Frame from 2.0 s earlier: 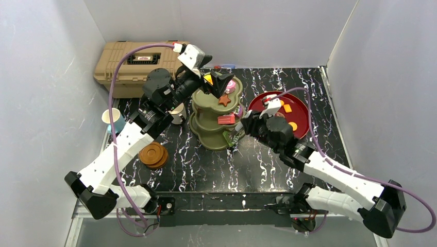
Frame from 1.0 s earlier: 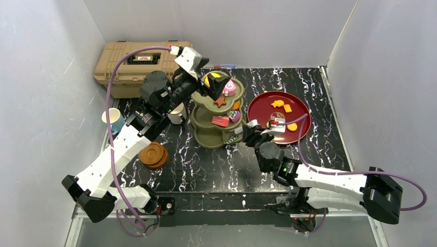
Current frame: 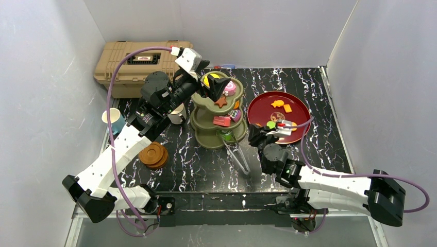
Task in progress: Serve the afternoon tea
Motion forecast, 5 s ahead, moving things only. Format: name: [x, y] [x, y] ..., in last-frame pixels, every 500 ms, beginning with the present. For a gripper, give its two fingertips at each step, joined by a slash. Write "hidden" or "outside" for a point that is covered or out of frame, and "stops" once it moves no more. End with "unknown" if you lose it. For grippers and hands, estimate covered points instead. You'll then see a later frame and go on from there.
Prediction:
metal tongs: [236, 155] [230, 158] [230, 158] [228, 155] [241, 155] [263, 152] [273, 140] [275, 136] [269, 139] [278, 132] [283, 125]
round red tray: [279, 117] [279, 117] [279, 117] [279, 117] [279, 117] [279, 117] [279, 117] [279, 117] [280, 116] [283, 110] [284, 110]
robot's left gripper: [209, 62]/[230, 77] [209, 61]/[230, 77] [207, 61]/[228, 76] [205, 61]/[226, 76] [205, 61]/[226, 76] [204, 62]/[225, 77] [177, 70]/[199, 78] [161, 85]/[182, 92] [142, 93]/[162, 98] [134, 102]/[153, 109] [140, 108]/[157, 115]
robot's right gripper: [252, 123]/[254, 124] [242, 135]/[250, 135] [232, 149]/[240, 148] [233, 149]/[233, 149] [242, 145]/[242, 145] [276, 136]/[276, 136] [282, 129]/[287, 131] [272, 119]/[276, 120] [261, 145]/[261, 145] [271, 133]/[271, 133] [247, 67]/[267, 68]

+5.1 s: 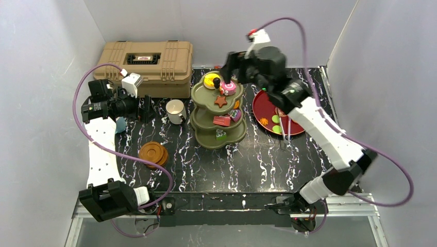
green three-tier stand: [219, 112] [218, 112] [216, 111] [215, 110] [220, 107] [227, 103] [228, 100] stops
green cake slice: [221, 134] [220, 134] [219, 134] [218, 133] [221, 130] [227, 124] stops
brown wooden saucer: [152, 153] [152, 153] [152, 153] [152, 153] [152, 153] [152, 153] [152, 153] [152, 153] [152, 153] [154, 152] [162, 150]
robot's left gripper: [140, 108]/[157, 114] [140, 107]/[158, 112] [141, 107]/[158, 112] [140, 106]/[158, 112] [140, 106]/[158, 112] [140, 106]/[158, 112] [140, 110]/[158, 116] [130, 126]/[145, 137] [131, 146]/[139, 161] [137, 148]/[143, 162] [148, 147]/[152, 159]
robot's right gripper: [221, 70]/[241, 67] [207, 88]/[217, 83] [212, 84]/[214, 83] [208, 84]/[216, 80] [210, 83]/[215, 80] [225, 73]/[230, 71] [223, 69]/[236, 65] [198, 98]/[219, 86] [196, 156]/[210, 141] [196, 158]/[210, 144] [198, 155]/[213, 143]

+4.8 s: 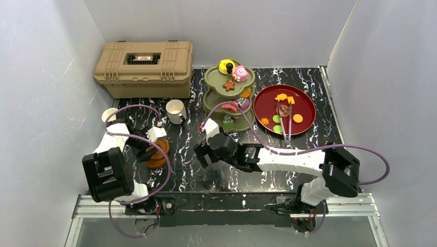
brown wooden saucer: [158, 150] [171, 150] [185, 149] [184, 149] [184, 150] [189, 149] [205, 151] [207, 151] stops
brown wooden saucer: [154, 156] [154, 156] [160, 160] [160, 161] [160, 160] [162, 161] [167, 162] [177, 162] [184, 160] stops
brown wooden saucer: [156, 157] [156, 157] [162, 163] stops
robot's left gripper: [145, 147]/[149, 160] [158, 147]/[160, 159] [173, 149]/[173, 161] [168, 138]/[171, 151] [149, 142]/[155, 152] [150, 150]/[154, 162] [151, 150]/[152, 164] [165, 152]/[164, 165] [173, 152]/[173, 165] [175, 139]/[176, 153] [170, 145]/[171, 159]
robot's right gripper: [197, 156]/[212, 144] [201, 156]/[216, 145] [205, 158]/[220, 148] [199, 157]/[213, 147] [187, 147]/[193, 142] [194, 150]/[196, 149] [218, 155]/[220, 153] [226, 154]/[228, 153] [228, 154]/[230, 153] [225, 155]/[234, 150] [227, 154]/[236, 149]

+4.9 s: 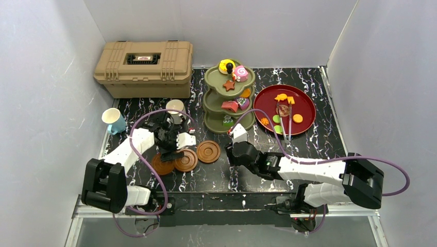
white mug: [176, 112] [176, 112] [176, 112] [176, 112] [176, 112] [178, 115] [178, 131] [180, 133] [181, 133] [191, 138] [205, 139]
robot's left gripper: [171, 145]/[172, 160] [176, 148]/[176, 162] [179, 135]/[181, 150] [165, 98]/[176, 105] [165, 100]/[174, 104] [170, 104]/[171, 104] [169, 125]/[170, 125] [172, 125]/[173, 125] [172, 125]/[173, 125] [177, 126]/[188, 130] [172, 117]/[189, 123]
robot's right gripper: [227, 154]/[236, 149] [228, 154]/[238, 149] [228, 153]/[238, 148] [228, 153]/[238, 148] [227, 154]/[237, 149] [226, 153]/[236, 148] [204, 147]/[217, 139] [184, 142]/[197, 132] [191, 140]/[192, 139] [200, 145]/[202, 143] [215, 148]/[217, 147]

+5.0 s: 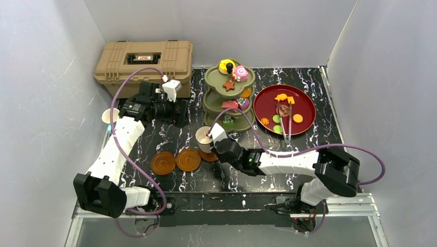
light blue mug: [114, 121] [114, 121] [114, 121] [114, 121] [114, 121] [120, 121] [146, 135] [157, 136] stops
robot's left gripper: [171, 117]/[189, 123] [138, 113]/[158, 113] [112, 119]/[133, 115] [98, 125]/[116, 120] [100, 119]/[110, 117] [109, 117]/[110, 117] [135, 136]/[136, 135] [144, 135]/[152, 129] [138, 123]/[150, 114] [120, 118]/[132, 108] [118, 118]/[130, 109]
robot's right gripper: [215, 148]/[217, 147] [220, 152]/[222, 151] [219, 154]/[221, 152] [214, 153]/[226, 144] [213, 152]/[225, 143] [211, 151]/[222, 143] [211, 151]/[222, 143] [208, 152]/[221, 143] [172, 153]/[188, 140] [157, 159]/[172, 147] [152, 150]/[169, 142]

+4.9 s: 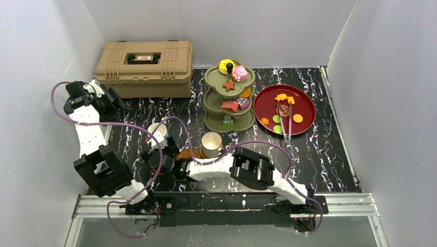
light blue mug: [158, 136] [161, 135] [162, 133] [163, 133] [164, 133] [163, 134] [163, 134] [165, 137] [171, 145] [180, 151] [183, 151]
robot's right gripper: [150, 153]/[167, 144] [171, 143]/[186, 137] [166, 143]/[178, 134] [166, 136]/[176, 124] [175, 128]/[180, 115] [176, 138]/[179, 127] [172, 135]/[173, 130] [173, 136]/[173, 135] [180, 143]/[181, 141] [192, 153]/[192, 151] [193, 154]/[193, 153]

